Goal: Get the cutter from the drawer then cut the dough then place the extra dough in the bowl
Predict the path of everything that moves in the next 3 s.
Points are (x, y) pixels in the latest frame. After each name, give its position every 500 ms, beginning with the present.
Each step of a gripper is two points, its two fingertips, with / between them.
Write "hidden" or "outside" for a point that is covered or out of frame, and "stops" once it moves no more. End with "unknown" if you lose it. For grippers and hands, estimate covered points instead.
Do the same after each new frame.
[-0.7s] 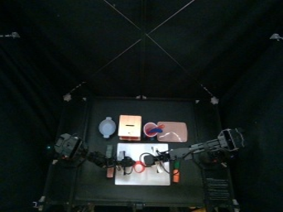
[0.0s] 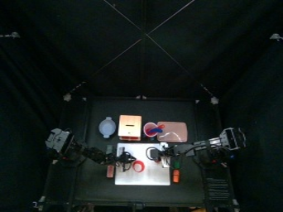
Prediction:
red dough ring: (138, 166) (138, 166) (138, 166) (131, 155) (119, 137) (110, 127) (107, 125)
robot's left gripper: (135, 155)/(135, 160) (138, 154)/(137, 164) (139, 156)/(138, 164) (137, 156)/(136, 161) (118, 134)/(119, 139) (105, 119)/(108, 124) (104, 118)/(109, 125)
robot's right gripper: (156, 161)/(155, 155) (156, 164)/(155, 155) (154, 164)/(153, 155) (154, 164)/(153, 155) (153, 163)/(152, 154) (150, 162)/(149, 153) (145, 161)/(144, 151)

